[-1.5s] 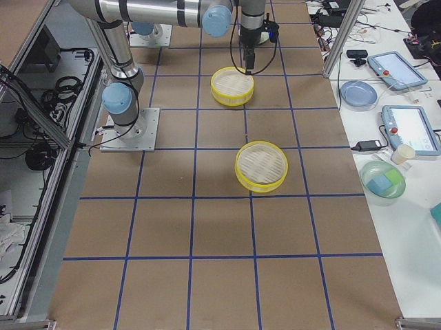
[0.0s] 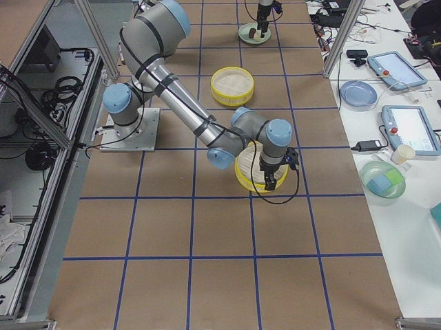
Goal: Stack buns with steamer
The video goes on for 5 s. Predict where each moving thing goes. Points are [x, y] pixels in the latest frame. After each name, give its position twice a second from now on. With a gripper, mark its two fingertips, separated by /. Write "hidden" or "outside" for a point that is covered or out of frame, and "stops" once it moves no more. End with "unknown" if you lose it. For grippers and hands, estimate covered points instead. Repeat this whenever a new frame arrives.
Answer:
yellow steamer basket: [261, 166] [258, 165] [256, 164] [256, 147] [257, 131] [253, 119] [249, 108] [245, 96] [242, 87] [239, 79] [236, 74]
right gripper: [271, 190]/[269, 183] [270, 190]/[269, 184] [269, 189]/[268, 185] [267, 170]/[267, 166] [265, 152]/[265, 148] [259, 139]/[259, 135] [252, 126]/[252, 123] [246, 113]/[246, 110] [243, 105]/[243, 101] [239, 96]/[239, 92] [238, 91]/[238, 88]
left gripper: [263, 37]/[261, 32] [262, 37]/[261, 32] [261, 36]/[260, 32] [262, 34]/[261, 30] [261, 32]/[260, 28] [253, 40]/[252, 36] [245, 48]/[244, 44] [236, 56]/[236, 52] [245, 41]/[245, 37] [253, 26]/[253, 22] [257, 20]/[257, 16]

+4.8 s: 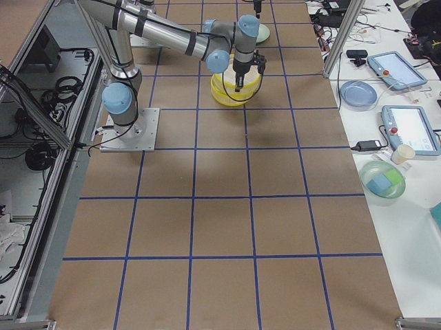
brown bun: hidden hidden hidden hidden hidden hidden [245, 15] [239, 28] [234, 40] [231, 52] [233, 61]
right gripper: [238, 91]/[238, 88] [238, 91]/[238, 88] [239, 91]/[239, 88] [239, 91]/[239, 87] [238, 92]/[238, 88] [238, 92]/[238, 88] [239, 90]/[239, 86] [245, 84]/[245, 80] [251, 78]/[251, 74] [252, 71]/[252, 67] [244, 62]/[244, 58]
left gripper: [258, 18]/[258, 14] [257, 22]/[257, 18] [255, 26]/[255, 22] [252, 30]/[252, 26] [250, 23]/[250, 19] [249, 16]/[249, 12] [246, 17]/[246, 13] [241, 29]/[241, 25] [236, 41]/[236, 37] [233, 49]/[233, 45] [234, 47]/[234, 43]

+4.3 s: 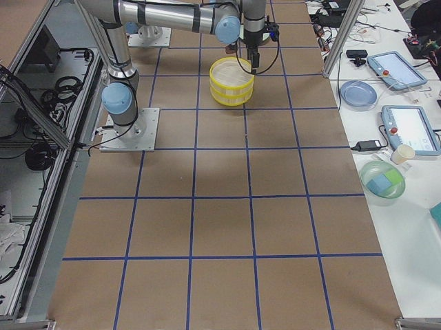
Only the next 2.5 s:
brown bun: [231, 49] [232, 58] [234, 67] stops
right gripper: [254, 74]/[254, 69] [247, 65]/[247, 61] [239, 56]/[239, 52] [238, 47]/[238, 43] [240, 45]/[240, 41] [241, 43]/[241, 40]
left gripper: [232, 49]/[232, 45] [233, 48]/[233, 43] [235, 45]/[235, 40] [238, 26]/[238, 22] outside outside

